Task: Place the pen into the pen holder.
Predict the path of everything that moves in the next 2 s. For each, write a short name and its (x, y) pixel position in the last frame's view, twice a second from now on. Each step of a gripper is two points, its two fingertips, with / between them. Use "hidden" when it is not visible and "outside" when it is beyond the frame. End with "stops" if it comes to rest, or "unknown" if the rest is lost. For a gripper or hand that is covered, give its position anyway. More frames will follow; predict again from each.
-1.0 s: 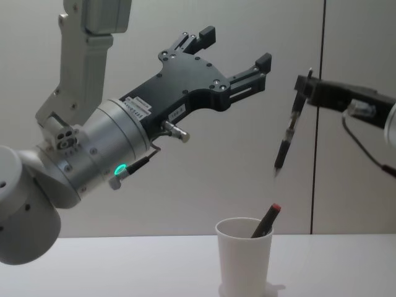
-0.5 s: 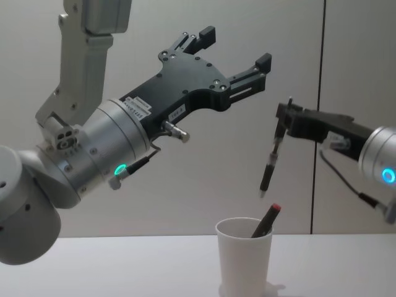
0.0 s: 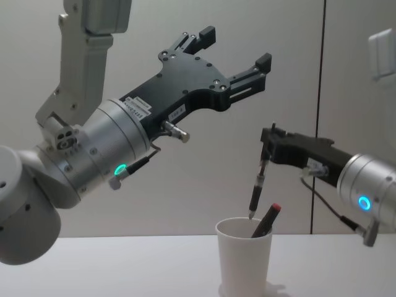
black pen: (262, 172) (258, 213) (255, 246) stops
right gripper: (264, 135)/(272, 134) (249, 145)/(271, 143) (237, 154)/(270, 150) (234, 154)/(272, 150) (232, 154)/(275, 150)

